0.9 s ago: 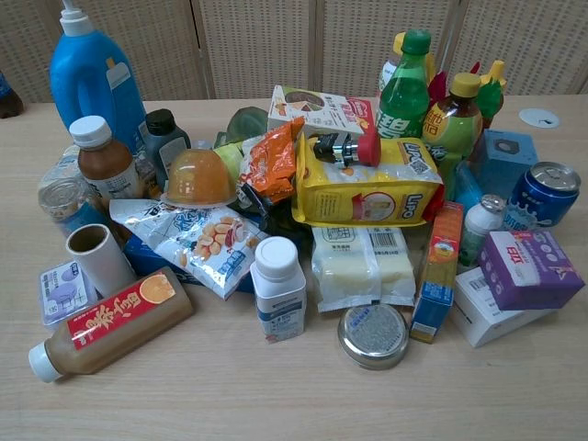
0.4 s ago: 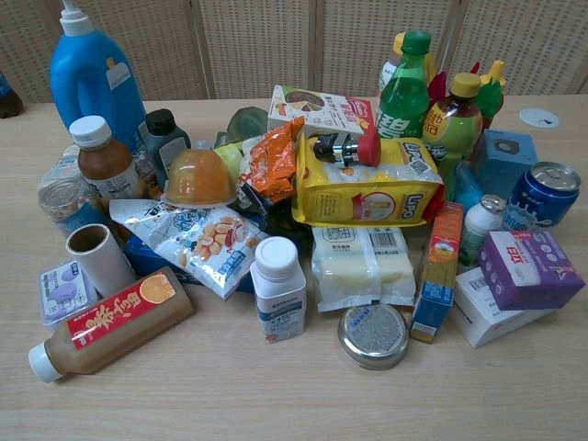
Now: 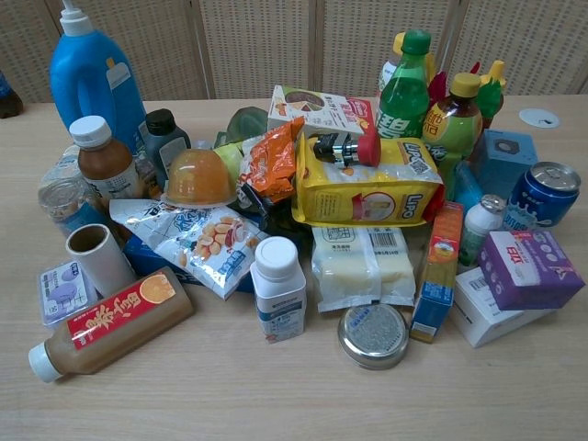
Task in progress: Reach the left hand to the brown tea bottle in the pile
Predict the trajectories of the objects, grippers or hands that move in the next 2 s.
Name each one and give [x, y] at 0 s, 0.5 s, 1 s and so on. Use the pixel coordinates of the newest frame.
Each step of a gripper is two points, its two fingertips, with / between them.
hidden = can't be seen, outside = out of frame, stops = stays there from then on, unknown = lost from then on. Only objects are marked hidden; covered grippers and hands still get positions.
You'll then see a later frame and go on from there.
brown tea bottle with white cap: [110, 178] [110, 178] [110, 178] [107, 187] [93, 121]
clear jar with blue label: [77, 219] [77, 219] [77, 219] [57, 232] [47, 242]
small lavender plastic box: [68, 293] [68, 293] [68, 293] [50, 301] [44, 307]
robot gripper: outside [72, 81]/[72, 184] [115, 96]/[124, 192] [129, 159]/[143, 192] [97, 71]/[119, 107]

